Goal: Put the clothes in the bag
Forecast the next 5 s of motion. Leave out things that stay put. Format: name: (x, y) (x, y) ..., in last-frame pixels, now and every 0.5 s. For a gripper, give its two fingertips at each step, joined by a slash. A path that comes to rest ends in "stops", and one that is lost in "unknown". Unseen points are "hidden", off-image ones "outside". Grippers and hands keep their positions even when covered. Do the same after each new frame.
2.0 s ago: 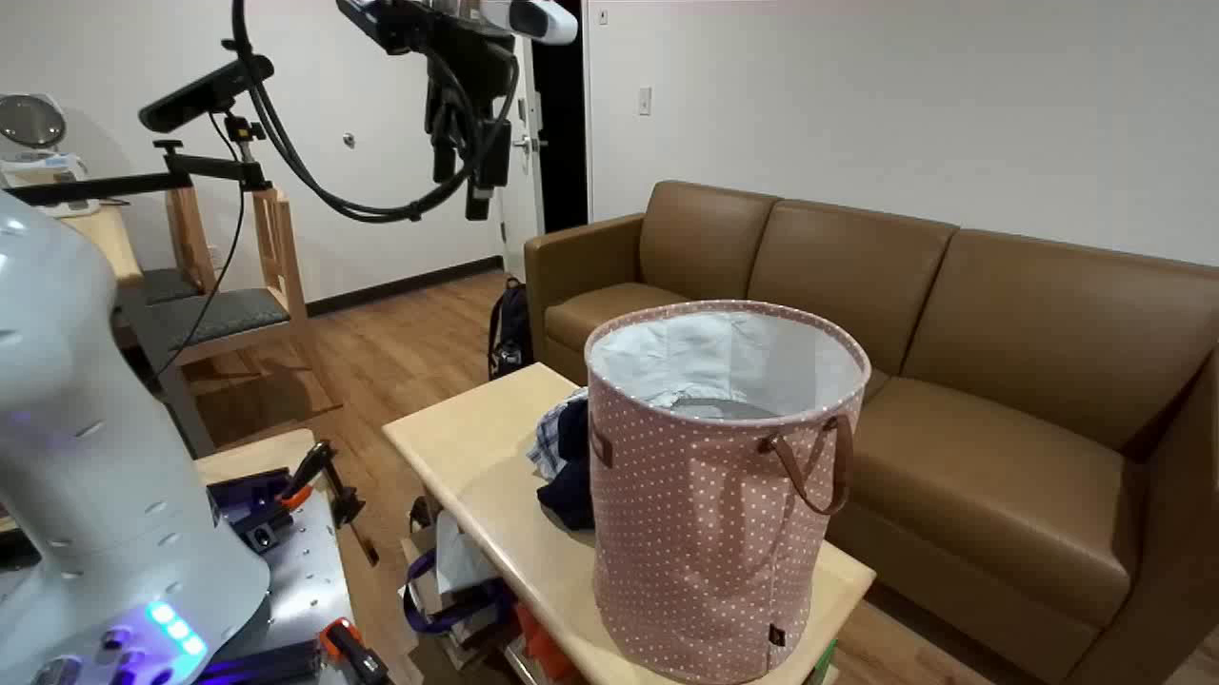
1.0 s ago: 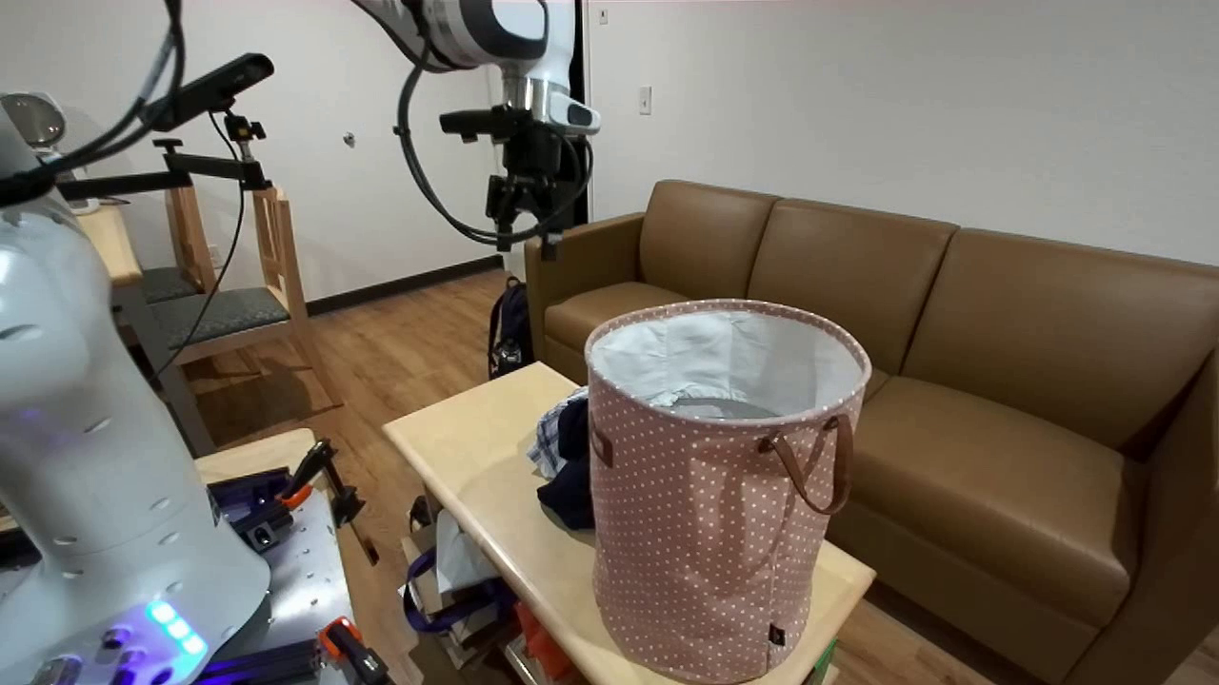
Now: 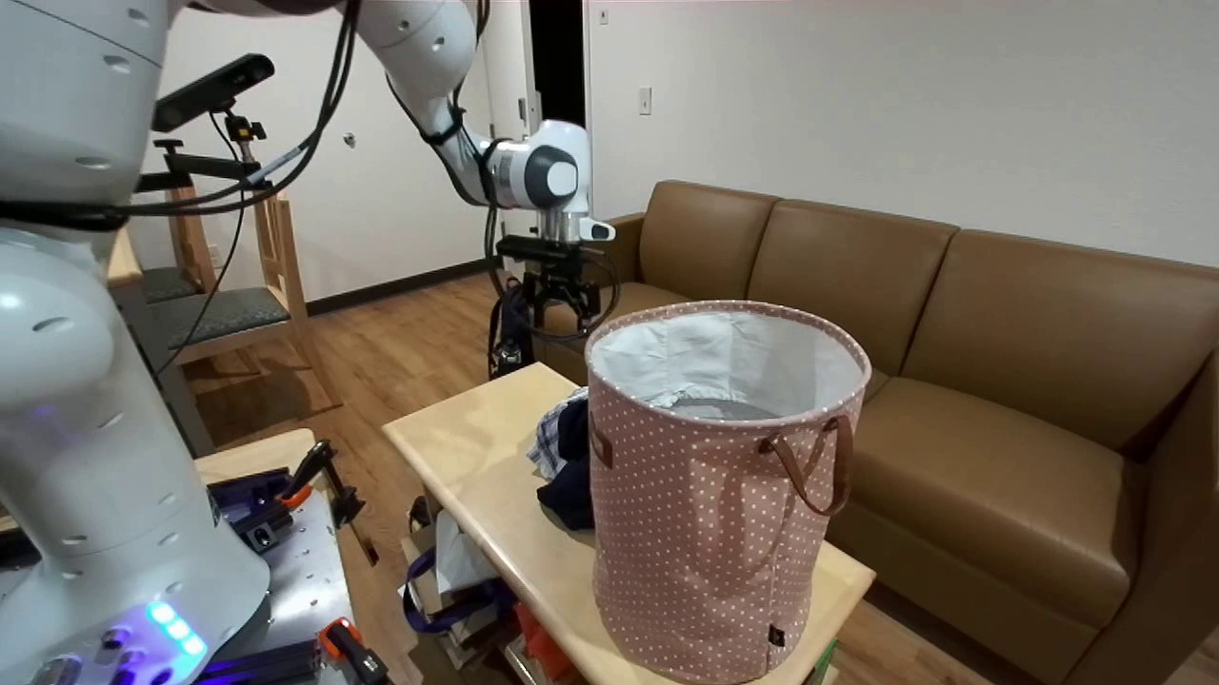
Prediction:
navy blue garment: (587, 468) (587, 468) (587, 468) (587, 468) (587, 468) (587, 479) (587, 484) (587, 477) (587, 466) (587, 452) (588, 439)
light blue plaid garment: (575, 434) (575, 434) (575, 434) (575, 434) (575, 435) (577, 447) (579, 454) (582, 447) (593, 433) (599, 411) (608, 389)
gripper: (580, 337)/(541, 328) (563, 407)/(528, 395) (562, 415)/(529, 403) (557, 419)/(527, 411) (568, 412)/(541, 402) (580, 452)/(561, 441) (580, 476)/(569, 468) (574, 457)/(571, 455) (585, 421)/(583, 420) (585, 396)/(582, 395) (599, 353)/(597, 351)

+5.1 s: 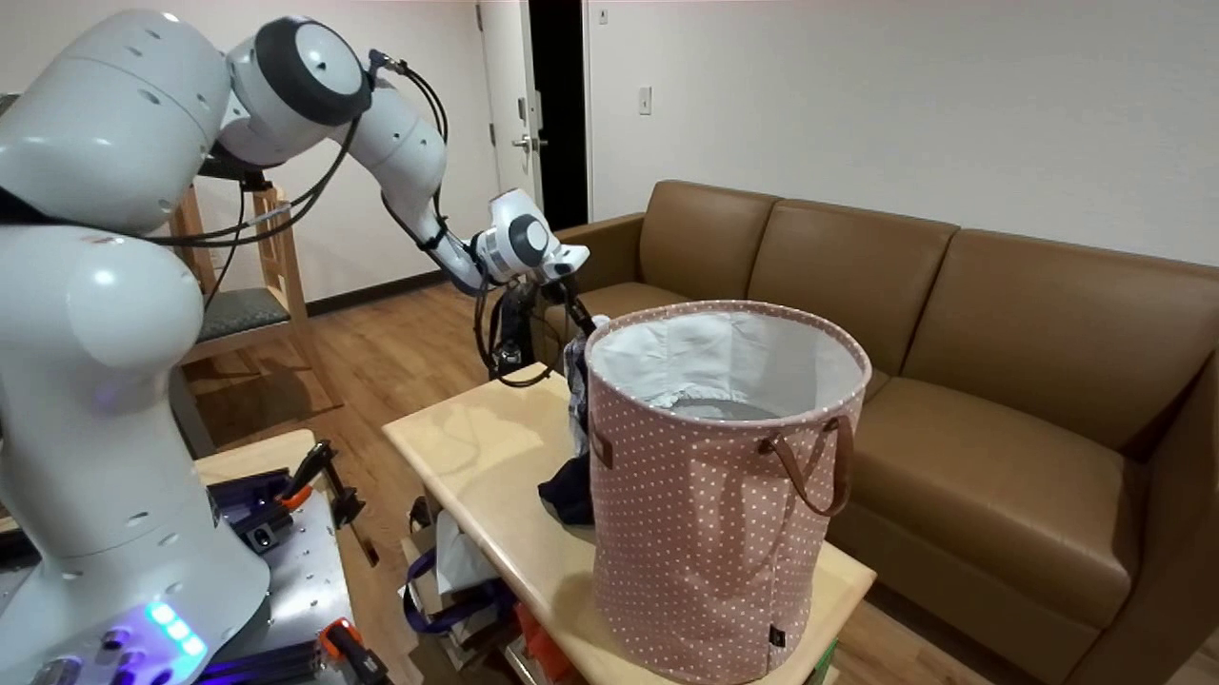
navy blue garment: (589, 438) (587, 429) (596, 407) (619, 366) (613, 356) (613, 329) (608, 316) (599, 300) (609, 243) (613, 233) (603, 323)
light blue plaid garment: (609, 386) (609, 372) (625, 337) (641, 296) (634, 282) (654, 237) (668, 225) (654, 208) (728, 170) (767, 175) (727, 271)
gripper: (598, 344)/(597, 342) (594, 330)/(593, 329) (615, 294)/(614, 293) (626, 251)/(625, 250) (619, 246)/(618, 245) (635, 193)/(636, 191) (646, 175)/(650, 171) (628, 153)/(632, 149) outside outside (740, 172)/(748, 165)

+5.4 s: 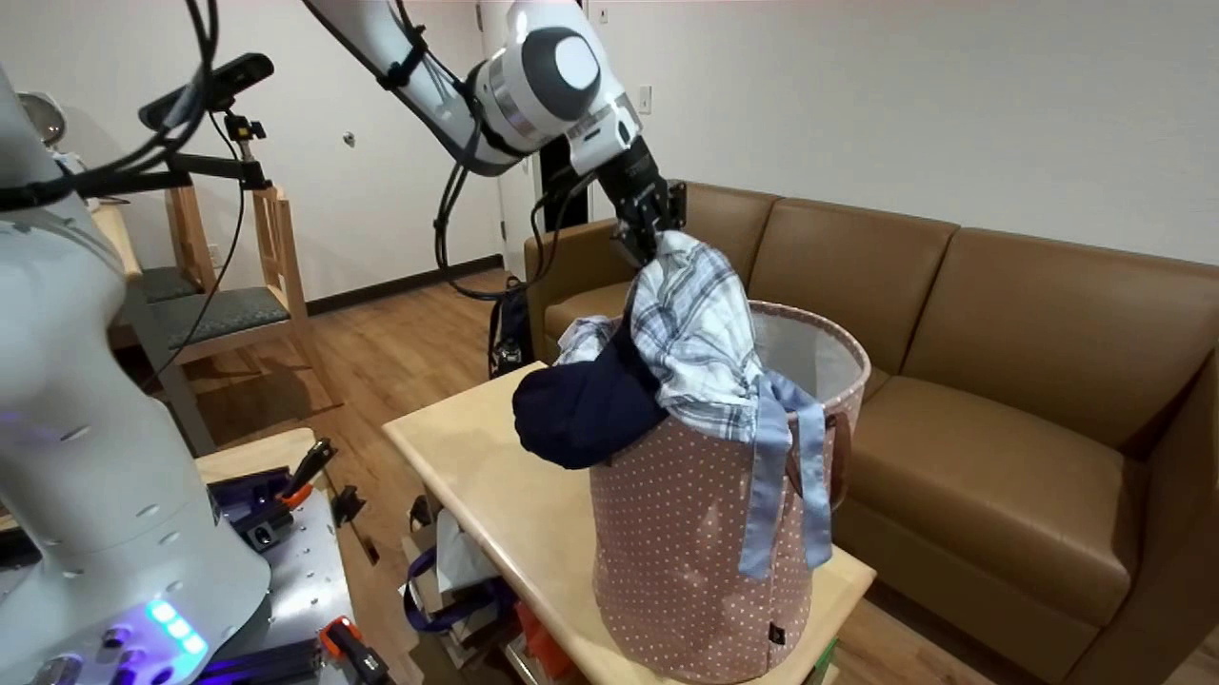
light blue plaid garment: (695, 348) (684, 389) (630, 405) stops
gripper: (676, 269)/(681, 265) (655, 382)/(661, 379) (665, 393)/(686, 386) (685, 315)/(728, 286) (662, 296)/(705, 264) (606, 307)/(636, 278) (595, 317)/(624, 288) (541, 357)/(562, 333) (531, 396)/(549, 374) (560, 397)/(566, 388) (582, 393)/(584, 390)

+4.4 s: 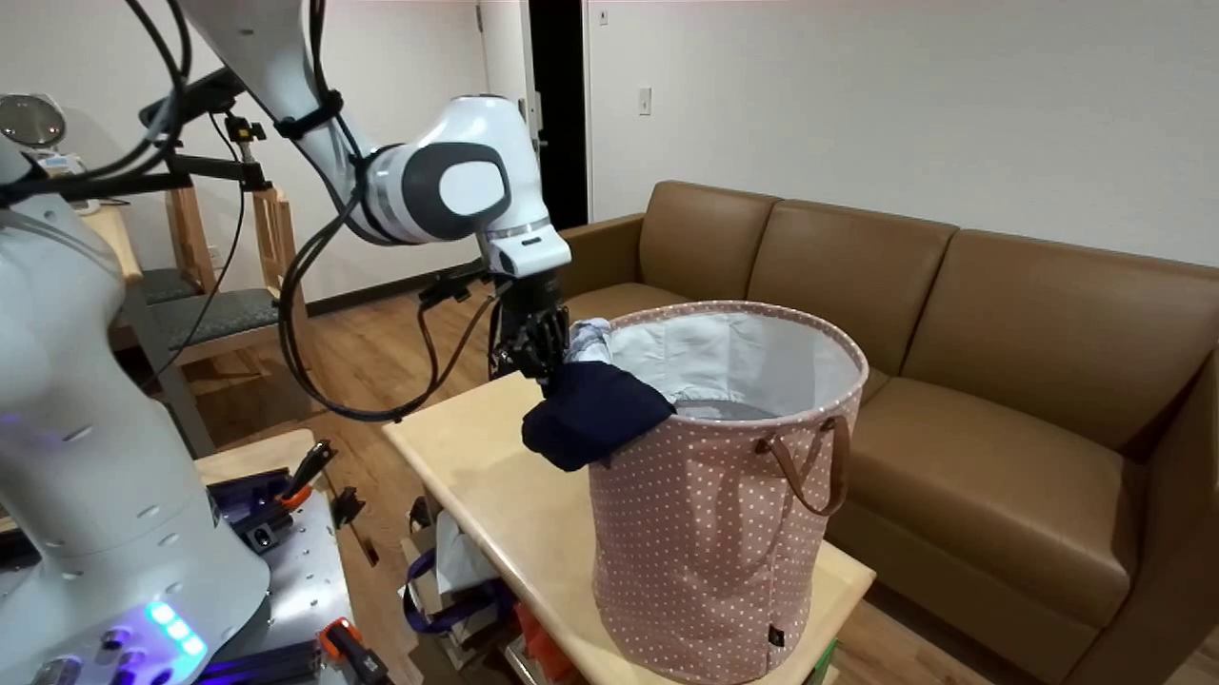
navy blue garment: (594, 413) (603, 413) (605, 382) (637, 372) (680, 370) (673, 384) (671, 431) hidden hidden hidden hidden
gripper: (553, 397)/(562, 385) (579, 398)/(581, 396) (599, 331)/(602, 328) (648, 235)/(651, 230) (759, 249)/(763, 243) (687, 335)/(689, 332) (652, 421)/(654, 418) (649, 439)/(662, 423) (636, 397)/(648, 374) (640, 336)/(633, 321) (652, 321)/(637, 307)

